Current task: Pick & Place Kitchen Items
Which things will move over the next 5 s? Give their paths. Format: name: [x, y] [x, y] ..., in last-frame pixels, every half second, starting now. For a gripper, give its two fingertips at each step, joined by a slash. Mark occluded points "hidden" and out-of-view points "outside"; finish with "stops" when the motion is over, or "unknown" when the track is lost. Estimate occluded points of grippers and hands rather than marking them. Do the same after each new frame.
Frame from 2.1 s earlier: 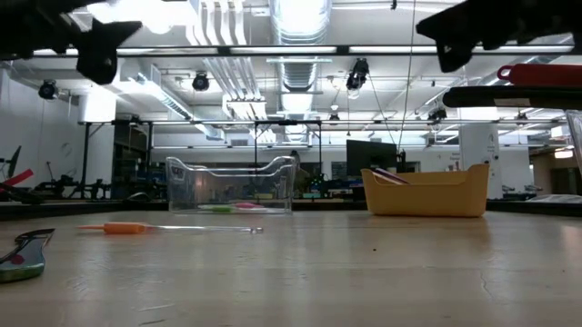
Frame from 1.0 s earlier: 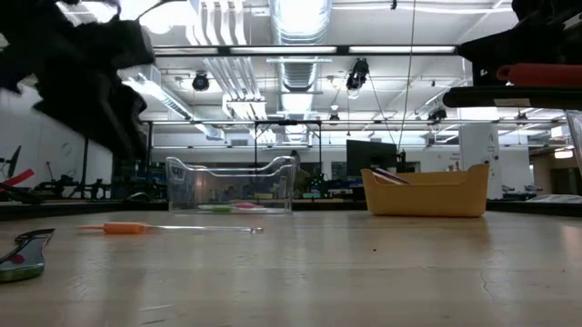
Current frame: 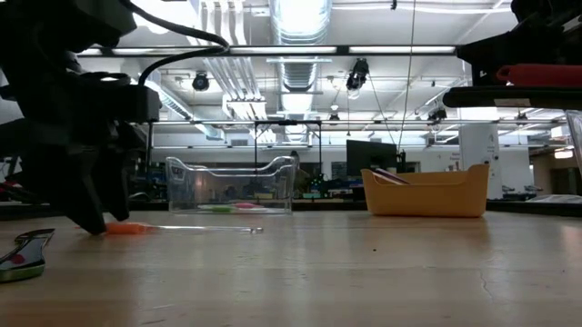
orange silicone brush with clear handle: [169, 229] [173, 226] [176, 219] [201, 174] [226, 139] [237, 122] [230, 149] [237, 176] [243, 203] stops
robot's left gripper: [126, 225]/[104, 241] [122, 254]/[109, 263] [134, 237]/[128, 241] [164, 168]/[162, 169] [194, 133]/[194, 134] [210, 119]/[211, 120] [206, 142]/[207, 143] [208, 151]/[209, 153] [204, 145]/[207, 152] [178, 134]/[169, 136] [124, 138]/[88, 137]

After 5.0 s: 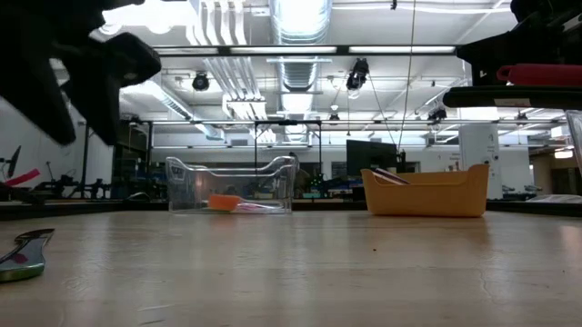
iridescent metal table knife: [25, 254] [25, 254] [25, 254] [25, 254] [30, 254] [55, 255] [63, 259] [49, 269] [50, 272] [53, 280] hidden
robot's left gripper: [124, 138]/[88, 137] [117, 213]/[91, 224] [60, 219]/[52, 221] [63, 217]/[13, 229] [72, 232]/[19, 248] [59, 239]/[33, 246] [36, 240]/[24, 242] [13, 233]/[6, 234] [43, 238]/[20, 242] [48, 245]/[37, 247] outside

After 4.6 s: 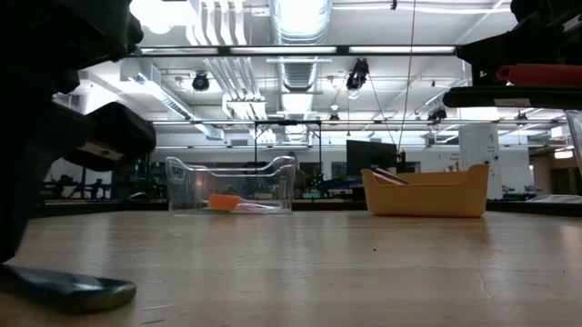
robot's left gripper: [10, 262]/outside outside outside outside outside outside outside outside outside outside outside

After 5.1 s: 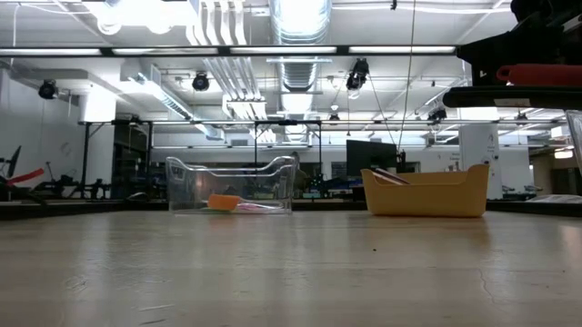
iridescent metal table knife: hidden hidden hidden hidden hidden [175, 45] [214, 49] [242, 65] [246, 82] stops
robot's left gripper: outside outside outside outside outside [180, 66]/[175, 67] [274, 4]/[273, 5] [298, 51]/[297, 51] [291, 69]/[290, 69] [294, 64]/[293, 64] [294, 65]/[293, 64]
robot's right gripper: [459, 50]/[459, 50] [459, 50]/[459, 50] [459, 50]/[459, 50] [459, 50]/[459, 50] [459, 50]/[459, 50] [459, 50]/[459, 50] [459, 50]/[459, 50] [459, 50]/[459, 50] [459, 47]/[458, 47] [437, 33]/[436, 33] [372, 40]/[373, 47]

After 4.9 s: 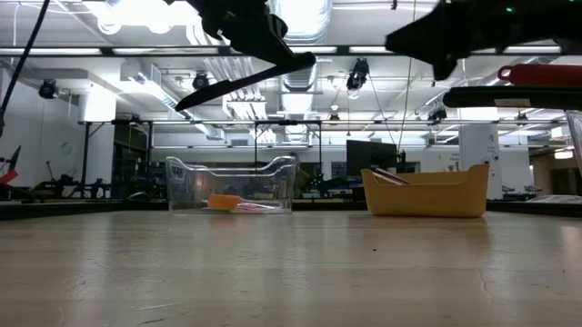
iridescent metal table knife: [245, 82] [243, 82] [242, 83] [243, 83] [245, 84] [243, 83] [251, 88] [297, 94] [357, 103] [391, 128] [410, 153]
robot's left gripper: [294, 64]/[293, 64] [292, 67]/[291, 67] [294, 65]/[293, 65] [294, 65]/[294, 64] [295, 64]/[294, 64] [295, 64]/[294, 64] [296, 65]/[295, 65] [295, 46]/[294, 44] [292, 44]/[290, 41] stops
robot's right gripper: [388, 40]/[387, 45] [320, 52]/[325, 60] [302, 63]/[307, 70] [301, 69]/[305, 74] [299, 64]/[303, 69] [301, 66]/[302, 67] [302, 68]/[302, 68] [324, 76]/[324, 76] [395, 83]/[396, 83] [422, 114]/[422, 114] [435, 145]/[435, 145]

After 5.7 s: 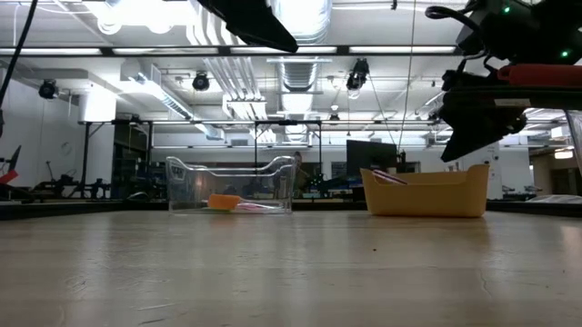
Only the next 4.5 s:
robot's left gripper: [291, 46]/[289, 42] [297, 37]/[296, 35] [267, 54]/[267, 53] [213, 54]/[213, 54] [190, 78]/[190, 78] [166, 93]/[166, 93] [151, 86]/[150, 85] [149, 90]/[148, 89] stops
robot's right gripper: [444, 161]/[448, 160] [416, 123]/[419, 122] [394, 80]/[394, 80] [426, 72]/[426, 72] [449, 55]/[449, 56] [460, 59]/[460, 59] [465, 56]/[465, 56] [463, 66]/[463, 66] [463, 71]/[463, 71] [463, 71]/[463, 71]

